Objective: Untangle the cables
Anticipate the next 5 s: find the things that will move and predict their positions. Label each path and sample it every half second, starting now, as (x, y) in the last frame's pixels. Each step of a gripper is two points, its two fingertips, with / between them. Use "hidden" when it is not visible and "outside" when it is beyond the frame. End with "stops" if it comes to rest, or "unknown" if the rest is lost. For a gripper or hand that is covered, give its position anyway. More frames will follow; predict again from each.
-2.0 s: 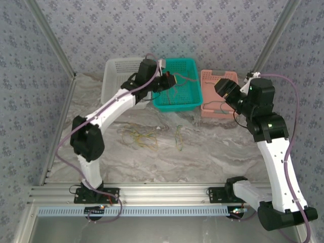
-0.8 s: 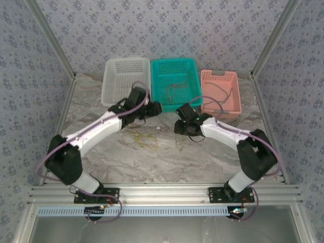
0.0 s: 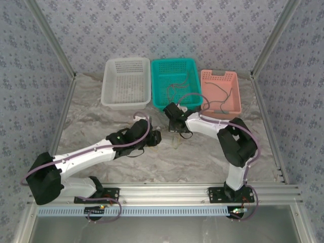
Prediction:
yellow and green cable: (177, 137) (183, 139) (185, 139) (186, 140) (182, 138) (168, 126) (151, 107) (132, 87) (129, 87) (130, 91) (131, 92)
robot's left gripper: (152, 136)/(159, 135) (161, 136)/(170, 134) (174, 130)/(181, 127) (178, 133)/(182, 131) (174, 126)/(174, 126) (148, 108)/(148, 108) (138, 88)/(138, 88) (109, 75)/(109, 75) (107, 85)/(107, 85) (116, 93)/(116, 76) (110, 91)/(114, 78)
robot's right gripper: (178, 127)/(178, 127) (183, 124)/(183, 124) (183, 125)/(183, 125) (184, 126)/(185, 126) (192, 125)/(192, 125) (191, 138)/(191, 138) (191, 128)/(196, 136) (189, 126)/(198, 129) (185, 124)/(194, 126) (167, 120)/(177, 120) (147, 123)/(156, 121)

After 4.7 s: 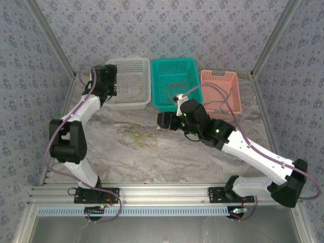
pale yellow cable: (142, 137) (142, 137) (142, 137) (142, 137) (142, 129) (141, 121) (142, 117) (143, 118) (145, 118) (148, 116) (150, 117)
long yellow cable: (141, 138) (141, 138) (141, 138) (141, 138) (140, 132) (140, 126) (141, 123) (143, 124) (146, 127) (149, 128) (152, 128)
robot's left gripper: (115, 86)/(114, 69) (119, 123)/(124, 115) (130, 141)/(135, 137) (133, 137)/(133, 137) (136, 127)/(136, 127) (131, 118)/(131, 118) (134, 116)/(134, 116) (136, 118)/(136, 118) (139, 114)/(139, 114) (143, 116)/(143, 116) (144, 116)/(144, 116)
robot's right gripper: (158, 117)/(169, 116) (146, 133)/(154, 131) (143, 135)/(150, 133) (149, 138)/(158, 136) (150, 135)/(156, 133) (173, 132)/(173, 132) (163, 116)/(171, 119) (164, 108)/(171, 112) (155, 117)/(159, 117) (151, 119)/(154, 119) (153, 120)/(156, 120)

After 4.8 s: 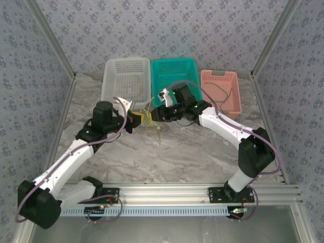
pale yellow cable: (149, 116) (151, 117) (152, 117) (154, 118) (160, 114) (167, 111) (174, 107) (173, 108) (172, 107) stops
long yellow cable: (151, 128) (153, 128) (156, 128) (158, 128) (161, 130) (165, 131) (168, 133) (169, 133) (169, 133) stops
robot's left gripper: (143, 116)/(143, 116) (145, 117)/(145, 117) (146, 117)/(146, 117) (147, 119)/(147, 119) (159, 129)/(159, 129) (171, 124)/(171, 124) (164, 122)/(164, 122) stops
robot's right gripper: (150, 118)/(153, 118) (156, 121)/(158, 121) (155, 121)/(156, 121) (171, 111)/(171, 112) (188, 92)/(188, 92) (183, 73)/(183, 73) (205, 89)/(209, 92) (174, 118)/(180, 119) (167, 112)/(172, 114) (166, 111)/(173, 113) (173, 112)/(173, 112)

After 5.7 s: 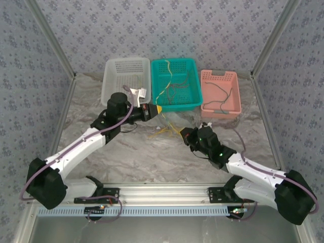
pale yellow cable: (165, 97) (161, 85) (155, 76) (145, 75) (134, 74) (128, 78) (127, 88) stops
long yellow cable: (170, 132) (177, 121) (181, 114) (177, 120) (173, 126) (171, 130) stops
robot's left gripper: (160, 107)/(160, 107) (157, 99)/(157, 99) (151, 91)/(151, 91) (135, 87)/(135, 87) (121, 73)/(121, 73) (127, 79)/(127, 79) (119, 86)/(127, 81) (118, 77)/(126, 73) (142, 124)/(150, 121) (153, 131)/(160, 124) (154, 131)/(154, 131)
robot's right gripper: (181, 131)/(181, 132) (186, 129)/(189, 136) (187, 123)/(197, 126) (185, 121)/(194, 123) (180, 122)/(190, 122) (156, 99)/(166, 97) (157, 101)/(168, 99) (171, 111)/(181, 110) (180, 128)/(188, 127) (185, 131)/(193, 131) (191, 130)/(199, 131)

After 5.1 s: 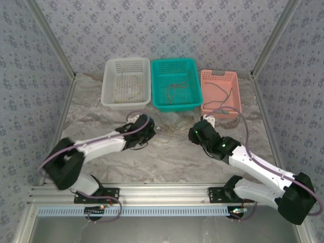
long yellow cable: (170, 130) (161, 136) (154, 142) (152, 143) (152, 143) (156, 136) (166, 125) (170, 124) (169, 126) (166, 128) (164, 130)
robot's left gripper: (151, 132)/(151, 132) (133, 128)/(133, 128) (125, 137)/(125, 137) (122, 140)/(122, 140) (122, 140)/(122, 140) (119, 139)/(119, 139) (104, 123)/(104, 123) (84, 117)/(84, 117) (81, 117)/(81, 117) (69, 120)/(69, 120) (58, 126)/(58, 126)
robot's right gripper: (192, 131)/(200, 132) (187, 132)/(195, 135) (158, 127)/(166, 127) (148, 134)/(155, 133) (145, 131)/(151, 131) (161, 121)/(161, 121) (224, 109)/(224, 110) (244, 126)/(245, 126) (239, 128)/(239, 128) (252, 131)/(253, 131) (258, 135)/(258, 135)

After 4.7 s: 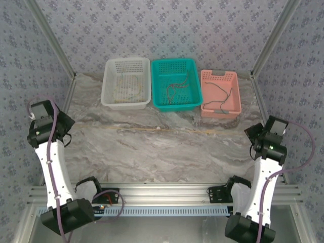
long yellow cable: (165, 130) (163, 130) (148, 120) (140, 122) (144, 125) (147, 127) (145, 127) (144, 127) (147, 130) (156, 137) (154, 121)
robot's left gripper: (64, 124)/(64, 124) (58, 127)/(58, 127) (62, 91)/(62, 91) (70, 69)/(70, 69) (92, 102)/(92, 102) (91, 108)/(91, 108) (92, 110)/(92, 110) (92, 108)/(92, 108) (90, 109)/(90, 109) (82, 122)/(82, 122) (78, 87)/(78, 87)
robot's right gripper: (253, 132)/(254, 132) (257, 135)/(258, 136) (231, 125)/(232, 125) (209, 136)/(209, 136) (212, 131)/(219, 136) (198, 130)/(202, 131) (177, 133)/(184, 131) (175, 136)/(180, 132) (181, 133)/(181, 133) (244, 101)/(244, 102) (227, 101)/(227, 101)

